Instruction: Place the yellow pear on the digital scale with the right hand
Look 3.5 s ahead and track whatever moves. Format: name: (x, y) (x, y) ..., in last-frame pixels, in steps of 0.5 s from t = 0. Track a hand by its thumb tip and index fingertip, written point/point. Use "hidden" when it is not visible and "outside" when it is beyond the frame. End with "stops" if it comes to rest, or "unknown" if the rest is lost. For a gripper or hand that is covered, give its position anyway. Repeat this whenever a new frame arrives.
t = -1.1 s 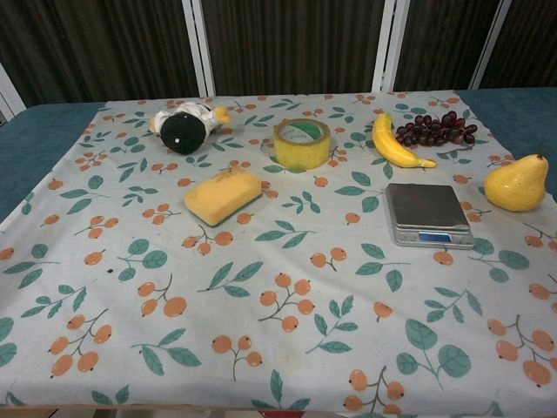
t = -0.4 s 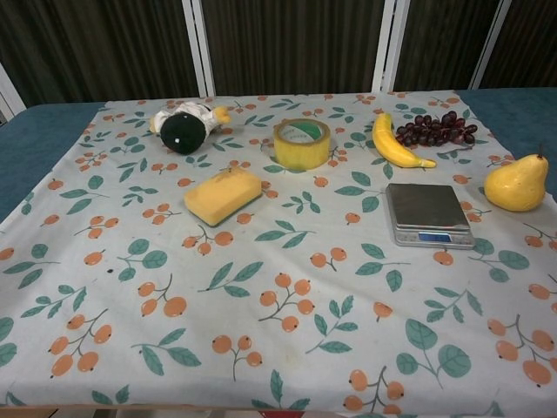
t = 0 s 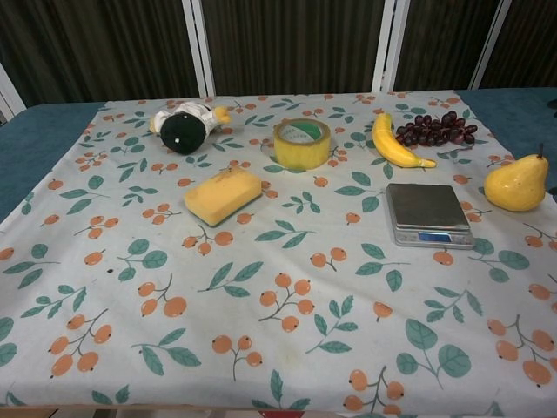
yellow pear: (516, 184) (516, 184) (518, 181) (487, 157) (455, 168) (436, 184) (437, 179) (437, 179)
five-fingered robot hand: (549, 192)/(548, 104) (513, 206)/(508, 137) (514, 200)/(519, 159) (485, 179)/(484, 136) (456, 190)/(451, 147) (439, 205)/(433, 162) (460, 206)/(439, 130) outside

